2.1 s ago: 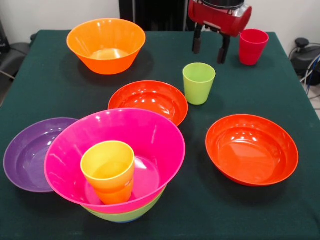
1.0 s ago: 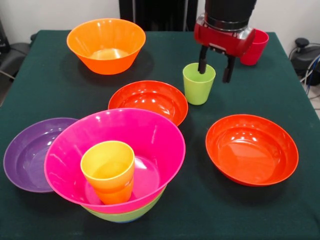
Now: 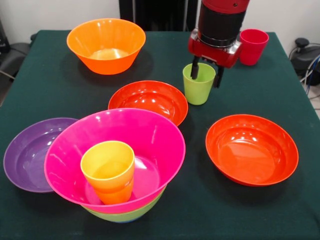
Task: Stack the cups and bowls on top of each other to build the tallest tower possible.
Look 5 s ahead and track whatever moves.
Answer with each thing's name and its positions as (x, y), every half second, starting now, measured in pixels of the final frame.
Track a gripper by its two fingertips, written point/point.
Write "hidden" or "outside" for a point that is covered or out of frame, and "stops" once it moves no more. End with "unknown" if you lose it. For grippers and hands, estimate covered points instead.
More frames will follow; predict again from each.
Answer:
gripper: (214, 87)/(198, 80) (214, 83)/(198, 76) (213, 81)/(197, 75) (213, 79)/(198, 73) (214, 78)/(198, 71) (215, 81)/(200, 74) (219, 83)/(203, 77) (219, 84)/(204, 78) (220, 85)/(205, 79) (224, 84)/(209, 78) (217, 81)/(217, 81)

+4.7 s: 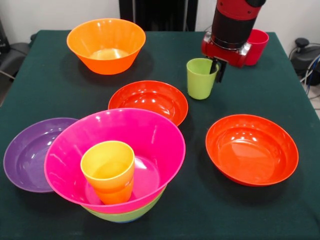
green cup: (202, 78) (202, 78) (205, 75) (211, 67) (215, 56) (210, 47) (193, 38) (168, 40) (138, 67) (108, 91) (90, 107)
gripper: (217, 81)/(216, 81) (217, 81)/(217, 81) (219, 79)/(219, 79) (228, 69)/(228, 69) (234, 57)/(234, 57) (234, 48)/(234, 48) (221, 35)/(221, 35) (198, 34)/(198, 34) (169, 63)/(169, 63) (136, 94)/(136, 94) (120, 108)/(120, 108)

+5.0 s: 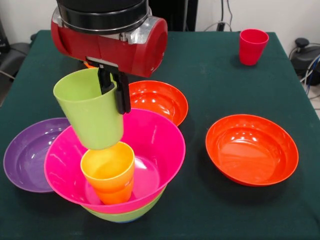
green cup: (90, 107) (96, 112) (101, 110) (105, 104) (115, 103) (126, 104) (129, 95) (129, 92) (127, 97) (125, 105) (125, 115)
gripper: (120, 108)/(120, 108) (126, 115)/(126, 115) (130, 113)/(130, 113) (136, 106)/(136, 106) (146, 106)/(146, 106) (158, 108)/(158, 108) (163, 100)/(163, 100) (157, 95)/(157, 95) (156, 101)/(156, 101) (152, 109)/(152, 109) (150, 122)/(150, 122)

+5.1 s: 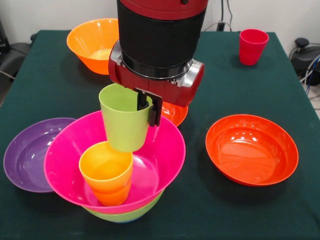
green cup: (126, 116) (123, 118) (118, 91) (110, 61) (107, 59) (112, 58) (118, 60) (121, 67) (124, 73) (128, 78) (133, 82)
gripper: (150, 123)/(150, 123) (150, 121)/(150, 121) (148, 94)/(148, 94) (142, 62)/(142, 62) (136, 62)/(136, 62) (139, 62)/(139, 62) (144, 63)/(144, 63) (147, 71)/(147, 71) (148, 77)/(148, 77) (151, 82)/(151, 82) (156, 85)/(156, 85)

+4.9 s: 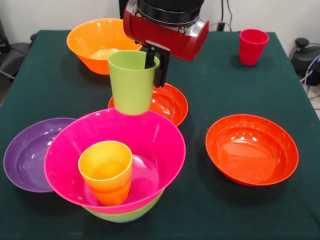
green cup: (133, 82) (135, 84) (137, 87) (138, 94) (139, 95) (141, 94) (139, 89) (135, 93) (135, 104) (136, 116) (139, 126)
yellow-orange cup: (106, 173) (106, 173) (106, 173) (110, 166) (110, 163) (106, 169) stops
gripper: (155, 85)/(155, 85) (159, 87)/(159, 87) (159, 92)/(159, 92) (160, 98)/(160, 98) (160, 101)/(160, 101) (165, 100)/(165, 100) (166, 90)/(166, 90) (160, 95)/(160, 95) (159, 110)/(159, 110) (159, 120)/(159, 120) (162, 132)/(162, 132)

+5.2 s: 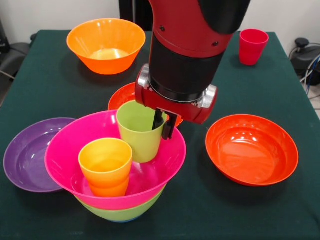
green cup: (141, 130) (145, 136) (146, 139) (148, 147) (151, 155) (156, 156) stops
gripper: (164, 137)/(164, 137) (167, 143)/(167, 143) (168, 145)/(168, 145) (170, 152)/(170, 152) (176, 159)/(166, 155) (180, 163)/(154, 155) (179, 164)/(153, 155) (181, 155)/(154, 146) (153, 108)/(122, 98) (76, 64)/(44, 52) (83, 62)/(51, 50)

